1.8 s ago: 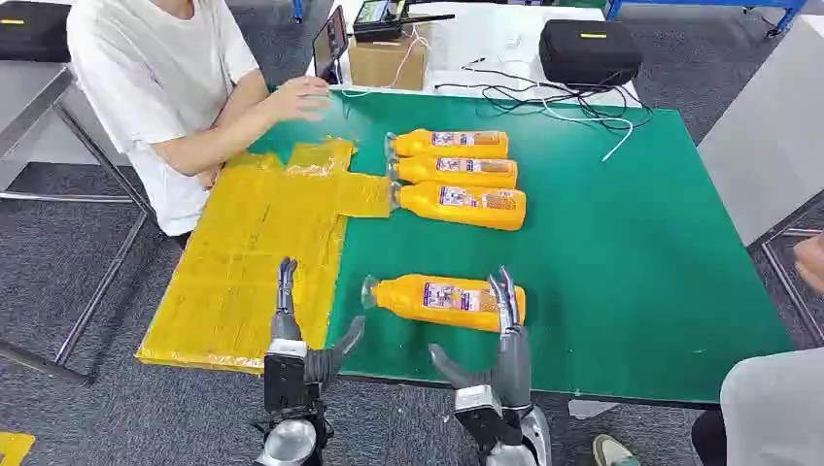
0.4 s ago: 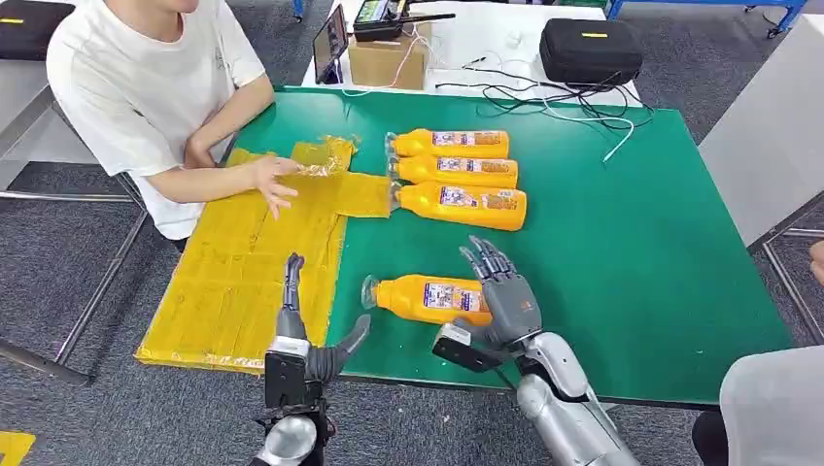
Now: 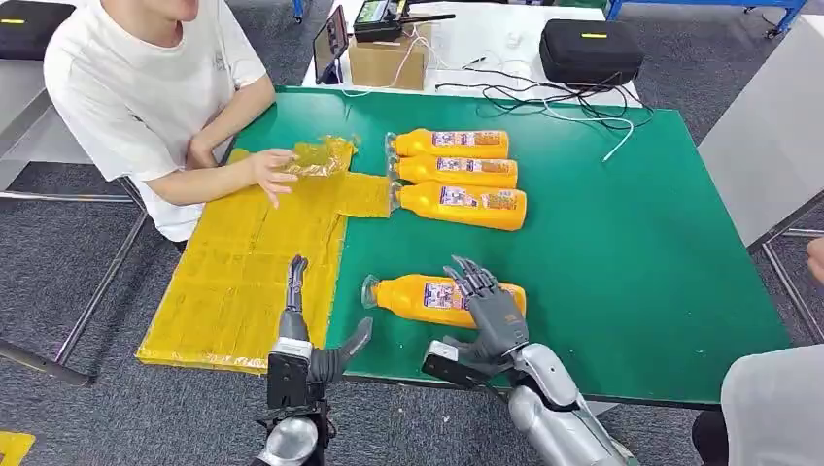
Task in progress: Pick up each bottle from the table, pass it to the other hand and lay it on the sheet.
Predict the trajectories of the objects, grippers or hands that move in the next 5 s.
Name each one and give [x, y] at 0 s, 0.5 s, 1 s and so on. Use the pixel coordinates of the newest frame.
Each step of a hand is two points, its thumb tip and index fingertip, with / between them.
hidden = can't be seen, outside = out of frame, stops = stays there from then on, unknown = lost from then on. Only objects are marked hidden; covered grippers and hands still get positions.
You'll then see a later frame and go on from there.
orange detergent bottle: [445, 300] [445, 300] [445, 300] [445, 298] [442, 290] [449, 273] [464, 251] [457, 243] [361, 290] [313, 317] [293, 329]
left robot hand: [368, 319]/[304, 257] [364, 324]/[301, 264] [361, 326]/[297, 268] [360, 328]/[296, 268] [362, 325]/[300, 265] [369, 328]/[308, 265] [378, 336]/[320, 268] [386, 343]/[332, 270] [391, 344]/[344, 269] [374, 344]/[331, 266] [350, 346]/[319, 273]
right robot hand: [435, 340]/[445, 268] [460, 335]/[474, 264] [476, 335]/[496, 273] [482, 330]/[504, 274] [482, 318]/[498, 271] [487, 309]/[506, 264] [495, 303]/[525, 254] [488, 307]/[523, 252] [416, 348]/[437, 276] [375, 370]/[388, 294] [357, 379]/[367, 303]
human hand (seated person) on the left: [297, 154]/[297, 178] [292, 152]/[294, 174] [294, 153]/[297, 175] [296, 153]/[299, 174] [295, 154]/[298, 173] [294, 153]/[299, 172] [294, 150]/[301, 168] [295, 148]/[303, 164] [296, 148]/[305, 163] [295, 146]/[305, 160] [294, 142]/[304, 155]

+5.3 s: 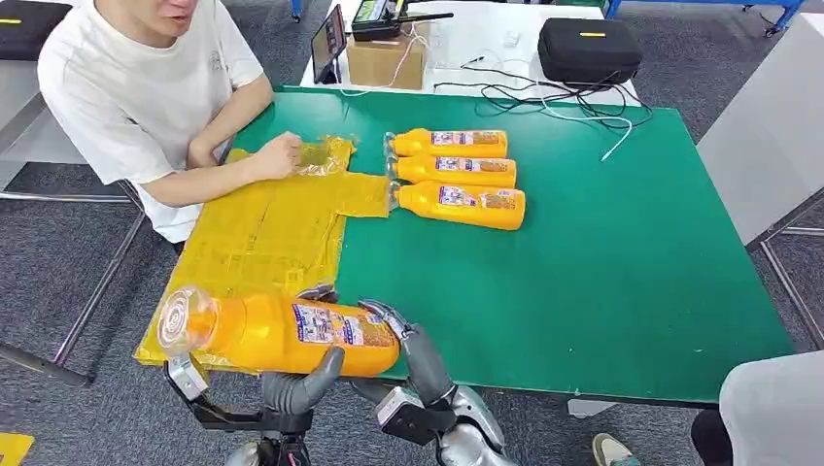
orange detergent bottle: [283, 333] [283, 330] [284, 317] [282, 311] [283, 313] [286, 299] [291, 289] [295, 287] [287, 268] [268, 191] [270, 180]
orange detergent bottle: [460, 205] [460, 205] [460, 205] [460, 205] [464, 214] [468, 271] [470, 306] stops
white handheld controller: hidden hidden hidden [747, 255] [675, 281] [668, 299] [698, 266] [734, 212] hidden hidden hidden
left robot hand: [337, 350]/[322, 286] [338, 344]/[319, 289] [331, 336]/[302, 278] [305, 336]/[276, 274] [294, 336]/[285, 283] [297, 318]/[289, 271] [306, 303]/[294, 257] [319, 301]/[297, 249] [349, 318]/[308, 245] [424, 363]/[389, 265] [448, 396]/[419, 290]
right robot hand: [352, 381]/[360, 303] [359, 373]/[375, 305] [392, 368]/[405, 307] [443, 368]/[447, 298] [467, 358]/[473, 288] [477, 356]/[484, 287] [482, 349]/[489, 282] [483, 343]/[491, 275] [475, 355]/[488, 282] [444, 364]/[465, 289] [478, 349]/[487, 279]
human hand (seated person) on the left: [295, 138]/[301, 149] [295, 137]/[305, 148] [310, 135]/[322, 145] [368, 147]/[385, 154] [428, 187]/[455, 192] [431, 244]/[459, 251] [353, 214]/[374, 222] [247, 162]/[258, 180] [231, 260]/[233, 298] [219, 179]/[227, 210] [215, 178]/[217, 206]
human hand (seated person) on the right: [212, 157]/[203, 173] [212, 157]/[203, 173] [212, 157]/[203, 173] outside [216, 167]/[207, 185] [218, 173]/[208, 191] [223, 177]/[212, 193] [227, 177]/[216, 192] [223, 170]/[211, 189] [220, 166]/[207, 182] [220, 161]/[207, 180]
human hand with red bracelet on the right: outside outside outside [769, 223]/[703, 226] [700, 236]/[633, 246] [679, 255]/[619, 267] [718, 226]/[646, 240] [774, 176]/[682, 193] outside outside outside

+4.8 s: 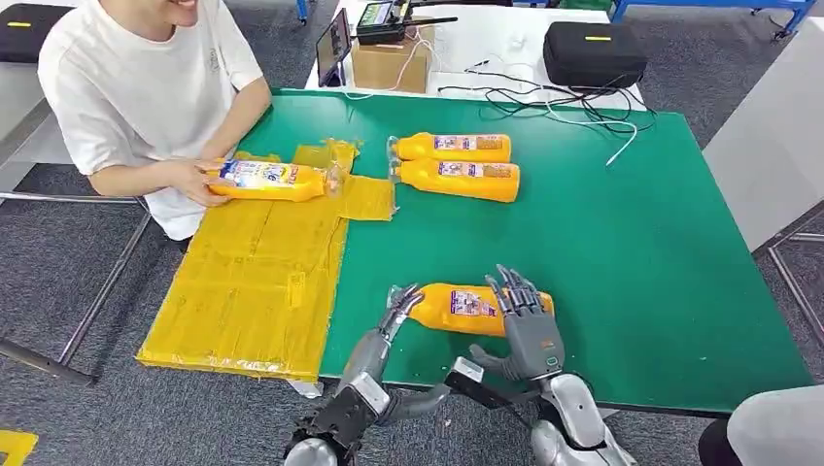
orange detergent bottle: [474, 309] [474, 309] [470, 306] [469, 288] [448, 289] [434, 287] [411, 270] [368, 293] [328, 311] [299, 313] [295, 307]
left robot hand: [449, 389]/[416, 287] [447, 407]/[425, 293] [445, 413]/[427, 299] [443, 404]/[425, 293] [417, 340]/[370, 253] [392, 332]/[334, 257] [416, 369]/[377, 269] [408, 353]/[364, 261] [395, 343]/[351, 257] [366, 340]/[346, 269] [354, 338]/[340, 277]
right robot hand: [472, 346]/[487, 277] [485, 353]/[488, 283] [487, 333]/[501, 270] [489, 322]/[498, 270] [475, 322]/[474, 277] [454, 338]/[463, 280] [427, 327]/[442, 258] [397, 354]/[399, 275] [372, 371]/[360, 286] [349, 378]/[342, 287] [349, 384]/[347, 286]
human hand (seated person) on the left: [224, 163]/[228, 197] [201, 201]/[200, 219] [198, 192]/[202, 206] [197, 192]/[203, 207] [193, 195]/[200, 209] [192, 192]/[201, 206] [193, 193]/[202, 207] [201, 200]/[208, 213] [206, 205]/[211, 217] [196, 195]/[201, 209] [183, 146]/[189, 159]
human hand (seated person) on the right: [219, 162]/[207, 179] [221, 160]/[206, 183] [221, 161]/[206, 197] [219, 163]/[203, 197] [215, 166]/[198, 199] [215, 163]/[198, 197] [198, 156]/[181, 187] [113, 120]/[96, 135] [65, 93]/[48, 102] [100, 108]/[83, 121] [192, 161]/[173, 176]

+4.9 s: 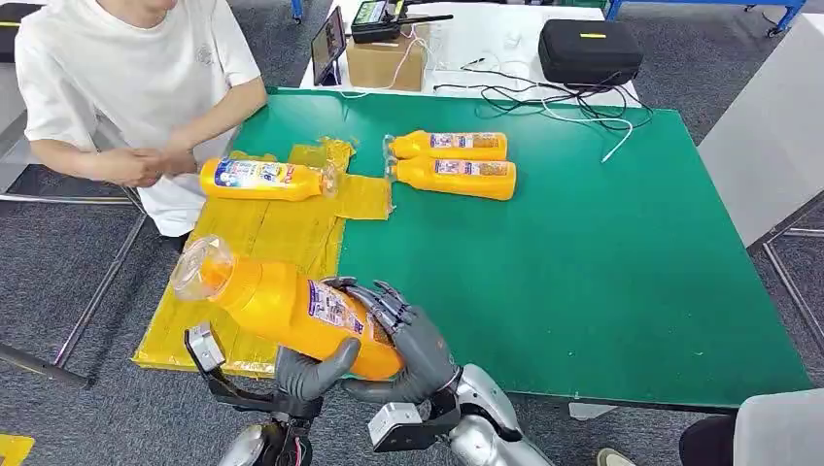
orange detergent bottle: [291, 310] [310, 296] [301, 284] [284, 276] [285, 272] [285, 273] [286, 274] [269, 237] [260, 212] stops
orange detergent bottle: [453, 178] [453, 178] [453, 178] [462, 193] [473, 236] [466, 289] [460, 331] [460, 330] [460, 323] [452, 309] [445, 301]
white handheld controller: hidden [721, 288] [700, 288] [698, 288] [726, 287] hidden hidden hidden hidden hidden hidden
left robot hand: [354, 342]/[348, 279] [353, 319]/[309, 270] [321, 306]/[287, 259] [289, 298]/[278, 248] [296, 288]/[277, 234] [315, 280]/[281, 219] [321, 266]/[260, 198] [297, 330]/[233, 238] [303, 332]/[236, 248] [312, 336]/[267, 251] [306, 326]/[264, 257]
right robot hand: [344, 384]/[340, 284] [368, 386]/[375, 290] [400, 373]/[406, 283] [428, 357]/[427, 274] [434, 357]/[436, 274] [432, 359]/[440, 273] [412, 367]/[439, 277] [465, 354]/[492, 281] [469, 357]/[489, 291] [470, 338]/[484, 280] [469, 331]/[479, 279]
human hand (seated person) on the left: [160, 153]/[165, 167] [276, 117]/[288, 128] [377, 123]/[395, 129] [439, 163]/[463, 168] [426, 187]/[452, 196] [363, 172]/[383, 180] [281, 202]/[296, 211] [224, 216]/[232, 241] [216, 189]/[228, 210] [209, 197]/[222, 224] [230, 135]/[245, 155]
human hand (seated person) on the right: [189, 160]/[169, 174] [203, 169]/[191, 187] [209, 170]/[200, 191] [210, 168]/[202, 190] [212, 169]/[204, 190] [212, 165]/[201, 186] [212, 162]/[200, 189] [205, 154]/[185, 173] [236, 153]/[225, 166] [231, 155]/[224, 169] [223, 160]/[212, 177]
human hand with red bracelet on the right: outside [749, 233]/[671, 250] [716, 237]/[650, 249] [698, 240]/[645, 250] [721, 239]/[669, 252] outside outside outside outside outside outside

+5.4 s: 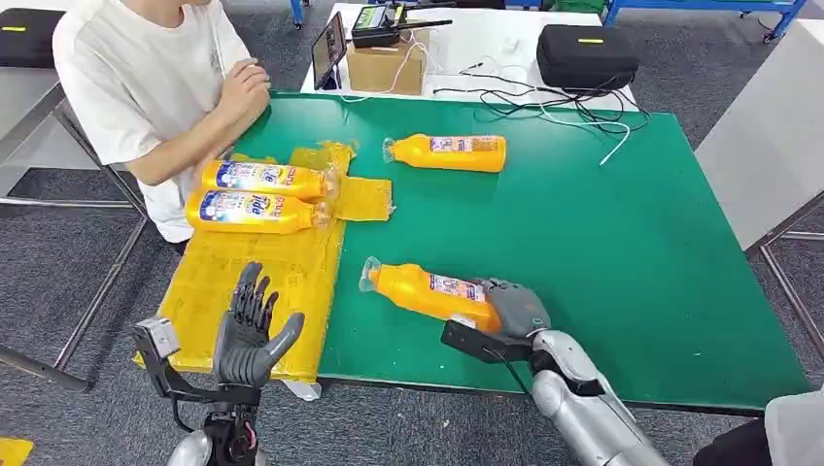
orange detergent bottle: [440, 296] [461, 279] [427, 299] [393, 318] [391, 317] [430, 296] [480, 281] [409, 316] [375, 330] [357, 336] [344, 332]
left robot hand: [299, 315]/[255, 264] [341, 354]/[292, 296] [349, 344]/[310, 279] [357, 335]/[328, 261] [357, 336]/[321, 262] [380, 352]/[334, 286] [397, 385]/[355, 316] [393, 377]/[346, 304] [390, 374]/[341, 307] [388, 374]/[339, 316] [382, 367]/[331, 322]
right robot hand: [469, 327]/[475, 281] [489, 332]/[505, 269] [438, 346]/[461, 281] [388, 359]/[417, 292] [384, 357]/[419, 298] [408, 344]/[461, 308] [447, 331]/[506, 305] [403, 373]/[438, 319] [382, 387]/[403, 325] [373, 390]/[385, 328] [359, 397]/[370, 325]
human hand (seated person) on the left: [252, 72]/[269, 84] [264, 76]/[279, 85] [264, 88]/[277, 95] [264, 99]/[276, 106] [264, 99]/[276, 106] [268, 95]/[280, 100] [374, 124]/[398, 123] [406, 140]/[435, 136] stops

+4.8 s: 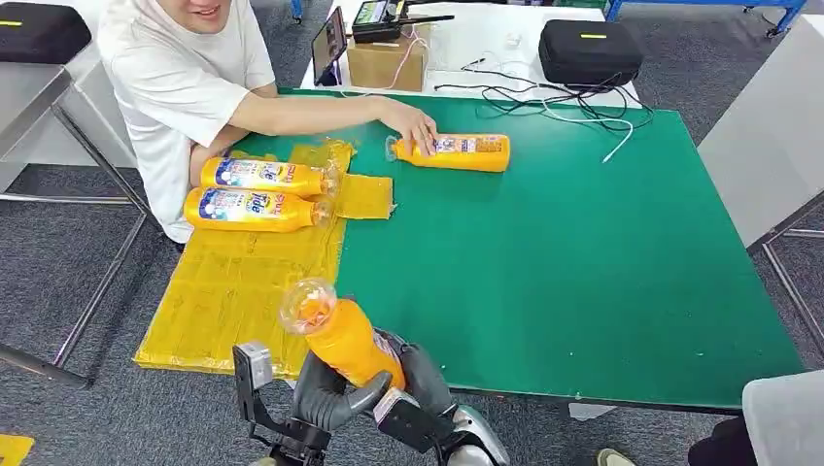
orange detergent bottle: [346, 340] [341, 319] [304, 305] [294, 287] [283, 286] [273, 286] [277, 288] [278, 286] [273, 277] [239, 238] [239, 236]
orange detergent bottle: [449, 151] [449, 151] [449, 151] [463, 185] [454, 254] [444, 323] stops
white handheld controller: hidden hidden hidden [797, 257] [763, 261] [729, 264] hidden hidden hidden hidden hidden
left robot hand: [388, 375]/[337, 322] [373, 357]/[322, 322] [341, 326]/[283, 303] [304, 318]/[288, 257] [300, 311]/[288, 252] [296, 304]/[287, 246] [303, 302]/[290, 247] [315, 301]/[295, 240] [335, 301]/[306, 221] [359, 323]/[290, 239] [388, 353]/[332, 266]
right robot hand: [367, 393]/[373, 330] [348, 403]/[366, 318] [345, 395]/[357, 317] [407, 362]/[406, 297] [416, 359]/[413, 297] [425, 357]/[420, 296] [423, 360]/[421, 297] [419, 367]/[418, 300] [409, 378]/[412, 306] [395, 400]/[421, 304] [453, 340]/[475, 264]
human hand (seated person) on the left: [408, 145]/[436, 136] [408, 144]/[435, 136] [409, 142]/[436, 138] [421, 178]/[448, 174] [414, 236]/[441, 232] [407, 295]/[434, 291] [257, 276]/[269, 301] [183, 262]/[183, 302] [221, 254]/[216, 291] [188, 214]/[184, 251] [188, 207]/[184, 250]
human hand (seated person) on the right: [211, 160]/[200, 184] [211, 161]/[200, 184] [211, 162]/[200, 184] [211, 162]/[200, 184] outside outside outside [224, 164]/[206, 186] [237, 167]/[221, 178] stops
human hand with red bracelet on the right: outside outside outside [819, 201]/[749, 211] [774, 205]/[711, 215] [729, 210]/[673, 219] [787, 185]/[752, 191] [821, 170]/[800, 175] outside outside outside

